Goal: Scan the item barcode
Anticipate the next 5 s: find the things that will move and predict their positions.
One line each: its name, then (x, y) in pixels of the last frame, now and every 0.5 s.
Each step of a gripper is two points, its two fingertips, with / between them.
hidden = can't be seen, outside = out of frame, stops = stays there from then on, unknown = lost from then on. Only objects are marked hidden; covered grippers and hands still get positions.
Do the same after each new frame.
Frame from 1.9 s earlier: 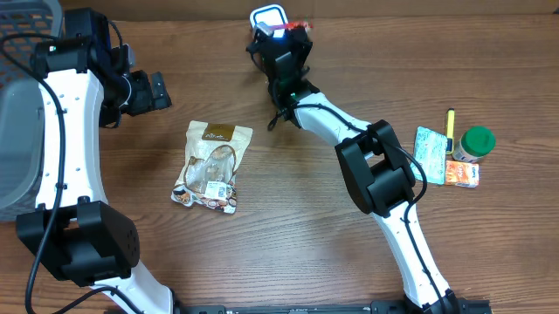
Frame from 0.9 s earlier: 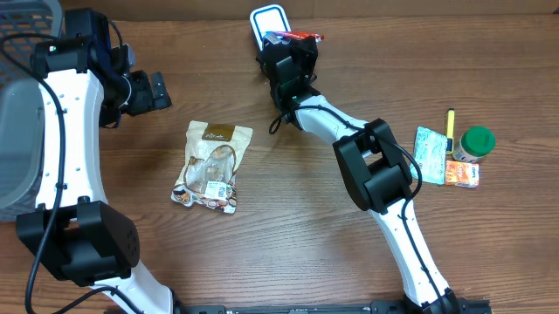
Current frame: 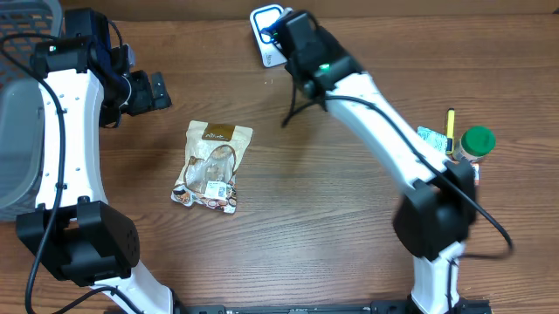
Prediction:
red stick packet: hidden hidden hidden (416, 130) (425, 141) (430, 147) stops
beige snack pouch with clear window: (211, 167) (211, 167) (211, 167) (211, 167) (211, 167) (211, 167) (211, 167) (211, 167) (218, 163) (244, 164) (260, 166)
robot's right gripper: (320, 55)/(320, 55) (349, 109)/(349, 109) (392, 136)/(392, 136) (433, 147)/(433, 147) (422, 142)/(443, 148) (337, 121)/(354, 126) (232, 162)/(262, 155) (205, 144)/(235, 128) (223, 156)/(254, 137) (269, 160)/(300, 149) (292, 171)/(324, 169)

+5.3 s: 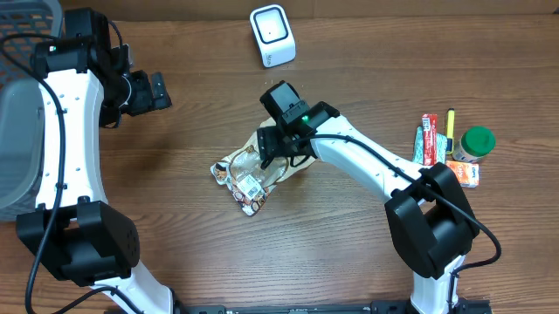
beige snack pouch with clear window: (261, 166) (259, 166) (276, 183) (290, 195) (290, 194) (290, 194) (290, 194) (289, 194) (289, 194) (283, 191) (279, 190)
robot's left gripper: (125, 118)/(168, 103) (125, 118)/(168, 103) (125, 118)/(168, 104) (124, 114)/(167, 101) (126, 96)/(168, 82) (187, 128)/(198, 123) (244, 169)/(266, 167) (248, 202)/(271, 199) (249, 189)/(269, 185) (240, 184)/(264, 179) (240, 180)/(262, 178)
robot's right gripper: (263, 148)/(292, 144) (276, 164)/(305, 157) (298, 197)/(327, 192) (295, 167)/(334, 165) (308, 160)/(349, 161) (311, 165)/(352, 165) (312, 167)/(353, 167) (311, 166)/(352, 166) (308, 167)/(349, 168) (291, 178)/(330, 178) (279, 184)/(316, 181)

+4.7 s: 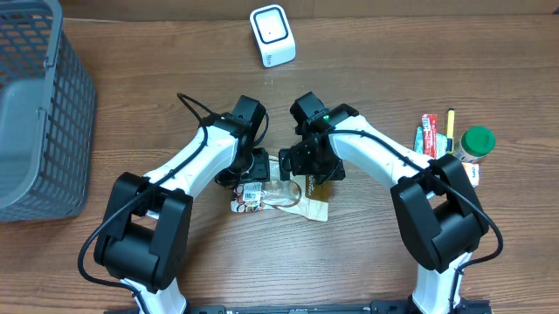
beige snack pouch with clear window: (281, 189) (277, 191) (273, 192) (263, 193) (255, 191) (253, 191) (243, 187) (252, 184) (257, 184) (270, 168) (273, 164)
robot's left gripper: (240, 181)/(263, 178) (239, 181)/(261, 179) (238, 183)/(258, 182) (234, 183)/(255, 182) (234, 183)/(249, 181) (235, 182)/(247, 181) (228, 180)/(249, 179) (215, 176)/(248, 171) (211, 186)/(235, 183) (208, 176)/(208, 176) (242, 156)/(242, 156)
robot's right gripper: (283, 179)/(320, 178) (279, 187)/(317, 187) (277, 186)/(311, 189) (268, 189)/(288, 193) (269, 183)/(283, 188) (265, 186)/(280, 189) (265, 183)/(268, 184) (273, 180)/(275, 180) (279, 180)/(281, 180) (297, 164)/(299, 164) (297, 164)/(299, 164)

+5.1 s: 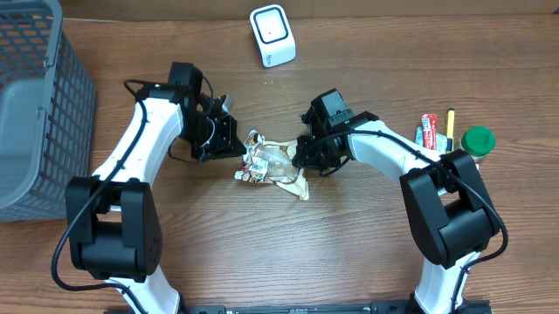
beige snack pouch with clear window: (273, 164) (273, 164) (274, 165) (279, 164) (284, 163) (291, 168) (300, 177) (304, 177) (306, 177) (303, 152) (295, 10)
robot's left gripper: (245, 153)/(245, 153) (262, 173)/(262, 173) (258, 194)/(258, 194) (203, 168)/(203, 168) (187, 160)/(187, 160) (170, 136)/(170, 136) (150, 122)/(167, 118) (132, 129)/(177, 118) stops
robot's right gripper: (298, 164)/(299, 164) (298, 164)/(299, 164) (297, 164)/(299, 165) (298, 165)/(300, 165) (303, 167)/(305, 167) (321, 162)/(322, 162) (326, 173)/(328, 173) (330, 172)/(331, 172) (331, 171)/(332, 171) (331, 142)/(332, 141) outside

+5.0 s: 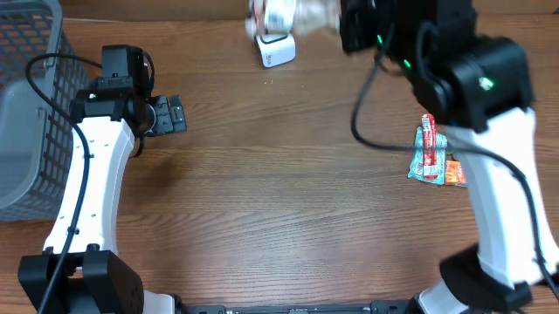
beige snack pouch with clear window: (295, 10) hidden (307, 2) (302, 4) (300, 6) (280, 12) (273, 19) (275, 22) (317, 12) (354, 82) (378, 138)
robot's right gripper: outside outside outside (304, 1)/(305, 1) (299, 5)/(299, 4) (279, 16)/(279, 15) (265, 27)/(266, 26) (265, 29)/(266, 28) (331, 3)/(332, 2) (375, 95)/(376, 95) (394, 131)/(420, 133)

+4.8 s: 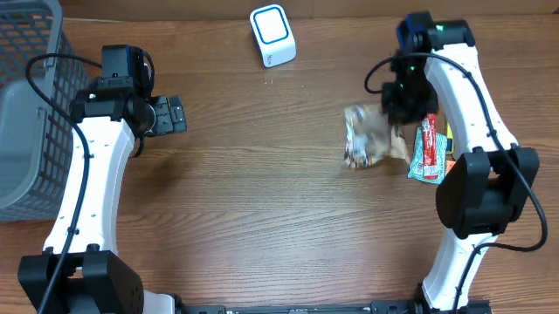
beige snack pouch with clear window: (376, 136) (380, 141) (382, 144) (379, 147) (385, 173) (376, 166) (373, 163) stops
robot's right gripper: (390, 125)/(404, 125) (378, 118)/(404, 121) (348, 110)/(372, 116) (342, 135)/(366, 140) (350, 165)/(378, 166) (339, 146)/(377, 148) (337, 127)/(376, 129) (334, 116)/(373, 119) stops

